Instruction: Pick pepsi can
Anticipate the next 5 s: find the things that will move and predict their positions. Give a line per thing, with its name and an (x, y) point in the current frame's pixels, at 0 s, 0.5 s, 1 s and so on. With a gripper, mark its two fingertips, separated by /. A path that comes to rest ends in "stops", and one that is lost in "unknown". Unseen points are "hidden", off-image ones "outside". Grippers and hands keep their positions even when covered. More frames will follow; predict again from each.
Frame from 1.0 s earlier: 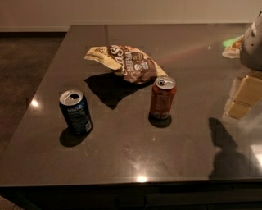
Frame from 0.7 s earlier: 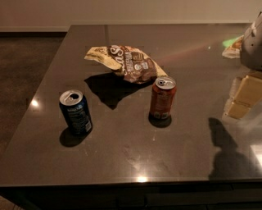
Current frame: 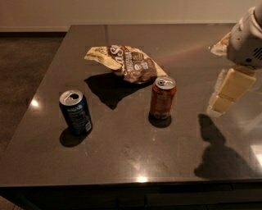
blue pepsi can: (76, 112) (76, 112) (76, 112) (76, 112) (76, 112) (76, 112) (76, 112) (76, 112) (76, 112) (78, 105) (75, 94)
robot gripper: (212, 114)/(212, 50) (187, 111)/(190, 50) (162, 112)/(168, 53) (138, 115)/(145, 58) (114, 119)/(122, 62) (100, 131)/(104, 73) (85, 137)/(88, 78) (73, 135)/(77, 83) (69, 124)/(72, 94) (71, 117)/(74, 88) (68, 105)/(70, 75)

